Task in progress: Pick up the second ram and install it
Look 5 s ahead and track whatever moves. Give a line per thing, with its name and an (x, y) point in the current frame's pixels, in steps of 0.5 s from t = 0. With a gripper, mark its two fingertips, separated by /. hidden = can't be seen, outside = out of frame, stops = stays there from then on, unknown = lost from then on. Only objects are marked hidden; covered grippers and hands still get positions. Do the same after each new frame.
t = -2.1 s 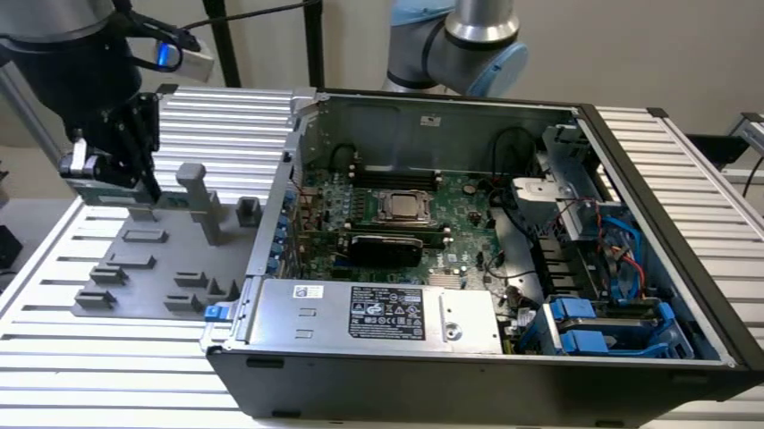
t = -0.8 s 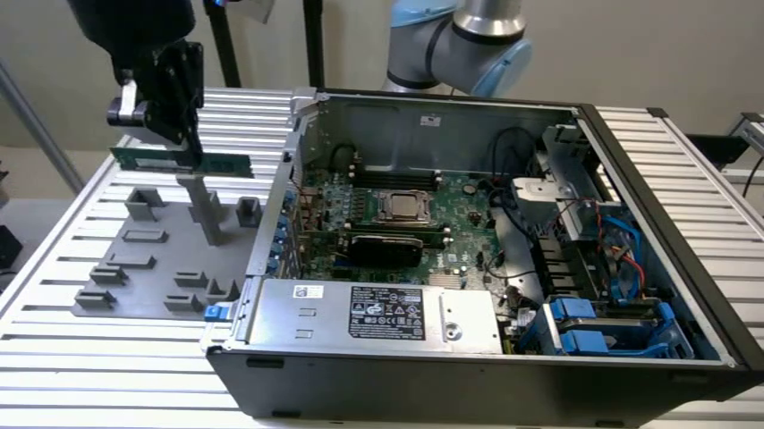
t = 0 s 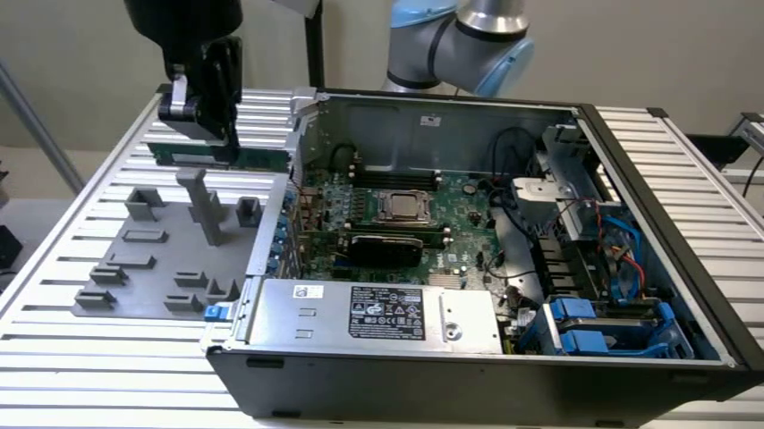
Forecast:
green RAM stick: (218, 157) (242, 157) (266, 156) (290, 155) (313, 155) (336, 155) (359, 156) (374, 153) (387, 150) (399, 146) (408, 144)
gripper: (232, 155)/(231, 158) (256, 154)/(255, 156) (279, 153)/(278, 156) (303, 154)/(302, 156) (326, 154)/(325, 156) (349, 155)/(348, 157) (371, 155)/(371, 157) (392, 155)/(392, 157) (405, 152)/(405, 154) (413, 147)/(413, 149) (417, 141)/(417, 143)

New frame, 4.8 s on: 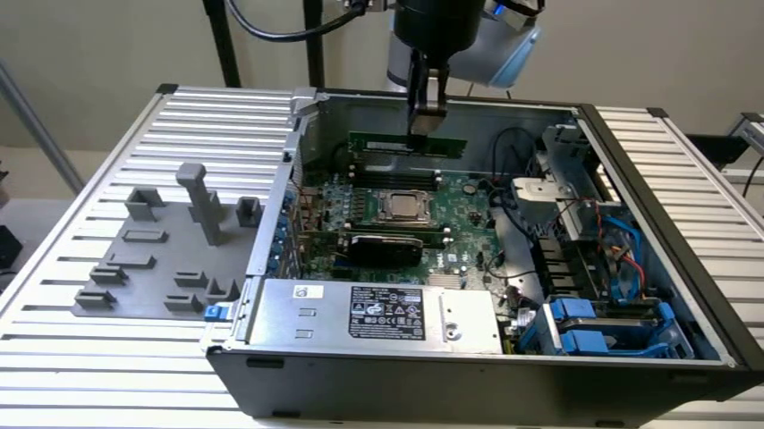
green RAM stick: (407, 144) (408, 143) (409, 142) (409, 144) (409, 145) (408, 147) (408, 151) (407, 157) (406, 162) (406, 168) (405, 173)
gripper: (415, 143)/(416, 145) (417, 139)/(417, 141) (417, 140)/(417, 141) (417, 140)/(417, 141) (417, 140)/(417, 141) (416, 144)/(416, 146) (415, 150)/(415, 152) (414, 156)/(414, 158) (413, 162)/(413, 163) (412, 167)/(412, 169) (411, 173)/(412, 174)

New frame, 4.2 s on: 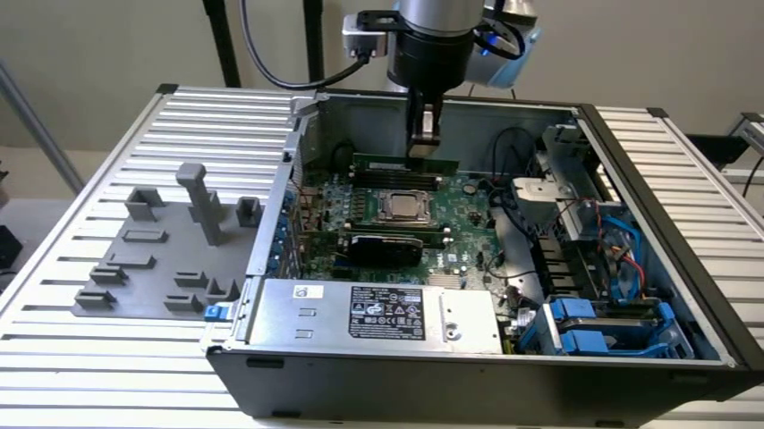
green RAM stick: (406, 164) (406, 170) (405, 175) (405, 181) (405, 186) (404, 191) (404, 196) (404, 201) (403, 206) (403, 211) (402, 216)
gripper: (413, 164)/(413, 166) (412, 169)/(412, 171) (411, 175)/(411, 177) (411, 180)/(411, 182) (412, 185)/(412, 187) (412, 192)/(412, 193) (411, 197)/(411, 198) (410, 201)/(410, 203) (409, 206)/(410, 208) (409, 210)/(409, 212) (408, 214)/(408, 216)

